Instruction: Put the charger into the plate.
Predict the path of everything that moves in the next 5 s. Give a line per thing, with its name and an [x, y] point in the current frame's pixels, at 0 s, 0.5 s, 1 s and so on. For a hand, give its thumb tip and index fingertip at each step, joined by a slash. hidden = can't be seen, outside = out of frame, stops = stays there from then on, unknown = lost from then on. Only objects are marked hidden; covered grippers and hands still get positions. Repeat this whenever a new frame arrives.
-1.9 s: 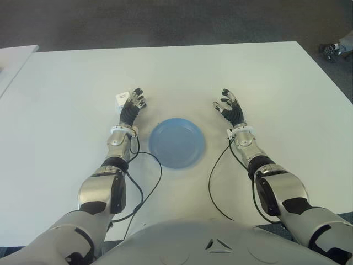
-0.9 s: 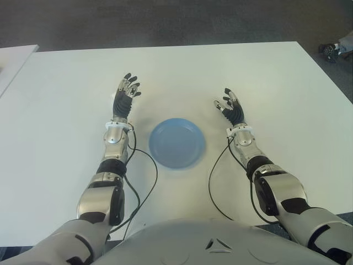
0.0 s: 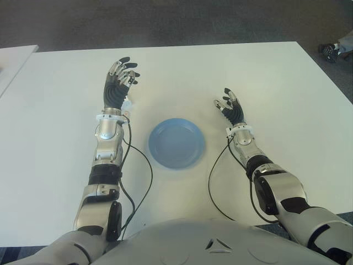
left robot hand: [133, 73]/[129, 58] [135, 71]/[117, 51] [134, 81]/[119, 58] [133, 91]/[121, 66] [133, 98]/[124, 73] [134, 104]/[126, 81] [135, 109]/[128, 87] [136, 109]/[127, 90] [137, 108]/[125, 92] [136, 104]/[123, 91] [135, 104]/[123, 91]

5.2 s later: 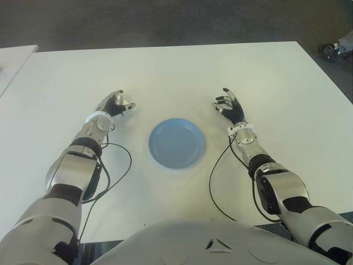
left robot hand: [135, 104]/[122, 91] [135, 113]/[125, 94] stops

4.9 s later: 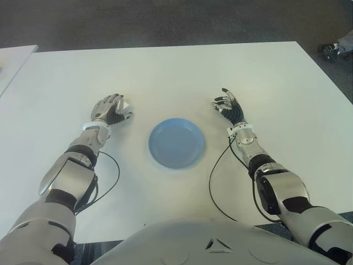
white charger: [119, 109] [119, 109] [116, 111] [114, 112] [114, 111] [116, 109] [118, 108] [122, 103] [137, 99] [154, 107] [173, 121]
left robot hand: [132, 114]/[123, 96] [132, 114]/[123, 96] [131, 114]/[120, 103] [132, 113]/[119, 104] [132, 112]/[119, 104] [135, 110]/[121, 103] [137, 109]/[124, 101] [142, 104]/[129, 95] [156, 98]/[144, 87] [173, 108]/[163, 93] [190, 126]/[183, 108]

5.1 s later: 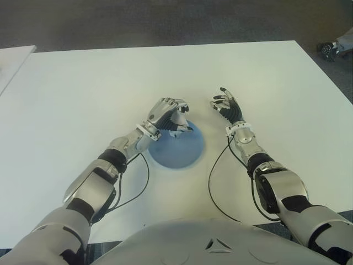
white charger: [177, 124] [180, 128] [183, 132] [184, 137] stops
left robot hand: [193, 130]/[188, 110] [196, 136]/[195, 112] [198, 142]/[202, 113] [198, 148]/[207, 114] [196, 149]/[207, 114] [193, 143]/[201, 108] [172, 121]/[175, 95] [139, 91]/[135, 80] [135, 89]/[131, 80] [138, 93]/[134, 85] [141, 96]/[137, 87]

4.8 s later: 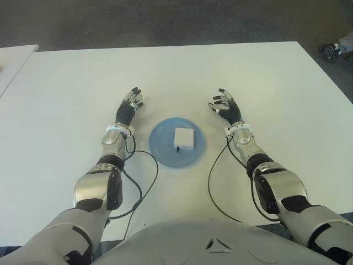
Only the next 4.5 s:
left robot hand: [140, 96]/[137, 87] [142, 96]/[138, 87] [145, 96]/[139, 87] [147, 96]/[140, 87] stops
right robot hand: [208, 104]/[219, 89] [210, 102]/[221, 88] [212, 100]/[223, 87] stops

